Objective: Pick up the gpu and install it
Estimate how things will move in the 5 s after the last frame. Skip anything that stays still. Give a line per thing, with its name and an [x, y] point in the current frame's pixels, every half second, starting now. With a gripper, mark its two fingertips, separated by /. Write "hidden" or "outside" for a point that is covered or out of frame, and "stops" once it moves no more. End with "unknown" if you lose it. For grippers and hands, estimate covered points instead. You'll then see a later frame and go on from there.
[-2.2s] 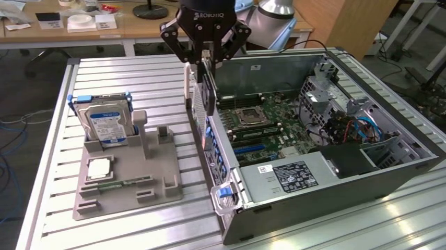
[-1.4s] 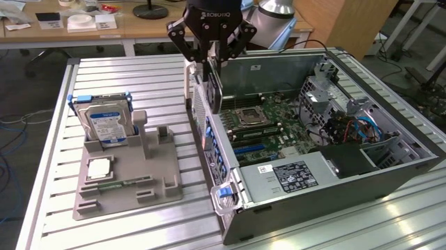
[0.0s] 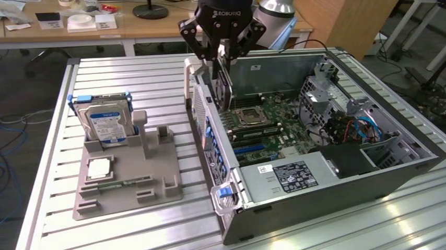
graphics card with black cooler: [224, 81] [227, 80] [229, 79] [231, 78] [233, 77] [234, 76] [236, 74] [238, 73] [240, 72] [242, 71] [244, 70]
gripper: [223, 76]/[214, 77] [226, 75]/[217, 76] [229, 74]/[220, 75] [231, 73]/[222, 74] [232, 72]/[224, 73] [234, 71]/[225, 72] [236, 70]/[227, 71] [238, 69]/[229, 70] [240, 68]/[232, 69] [242, 67]/[233, 68] [243, 66]/[235, 67]

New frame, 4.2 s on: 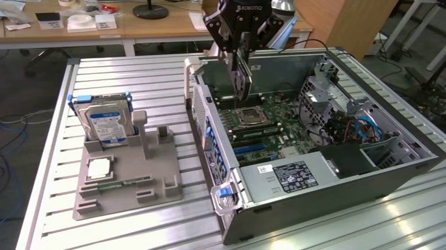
graphics card with black cooler: [241, 72] [243, 71] [245, 70] [247, 69] [249, 68] [251, 68] [252, 67] [253, 67] [255, 67] [257, 67] [260, 66]
gripper: [241, 68]/[232, 68] [242, 67]/[234, 67] [244, 66]/[236, 66] [247, 65]/[238, 66] [249, 64]/[241, 65] [252, 64]/[243, 64] [252, 64]/[244, 64] [252, 64]/[244, 64] [255, 63]/[247, 64] [258, 63]/[250, 63] [261, 62]/[253, 63]

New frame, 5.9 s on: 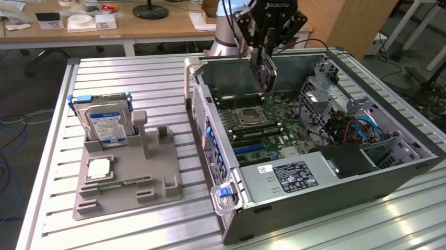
graphics card with black cooler: [263, 66] [263, 66] [264, 66] [267, 66] [270, 65] [273, 65] [275, 64] [278, 64] [281, 64] [284, 63] [287, 63]
gripper: [264, 62]/[256, 63] [265, 62]/[257, 62] [265, 62]/[257, 62] [267, 62]/[259, 62] [271, 61]/[264, 62] [275, 61]/[267, 62] [277, 61]/[270, 61] [280, 61]/[273, 61] [284, 60]/[277, 61] [288, 60]/[280, 61] [291, 60]/[284, 60]

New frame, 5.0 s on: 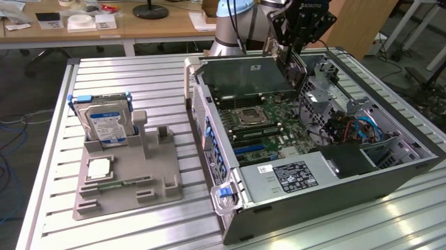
graphics card with black cooler: [287, 63] [291, 63] [293, 63] [294, 63] [295, 62] [296, 62] [297, 62] [298, 62] stops
gripper: [291, 60]/[284, 60] [294, 59]/[287, 60] [298, 59]/[290, 60] [299, 59]/[292, 60] [300, 59]/[293, 60] [301, 59]/[294, 60] [302, 59]/[295, 59] [303, 59]/[296, 59] stops

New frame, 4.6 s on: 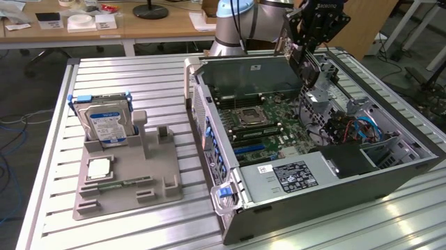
graphics card with black cooler: [300, 61] [301, 61] [303, 61] [305, 61] [307, 60] [310, 60] [313, 60] [317, 60] [319, 60] [321, 61] [324, 62]
gripper: [305, 59]/[298, 59] [306, 59]/[299, 59] [307, 59]/[300, 59] [309, 58]/[302, 59] [312, 58]/[306, 59] [317, 58]/[310, 58] [320, 58]/[313, 58] [323, 58]/[316, 58] [325, 58]/[318, 58] [326, 59]/[320, 59] [328, 61]/[322, 61]

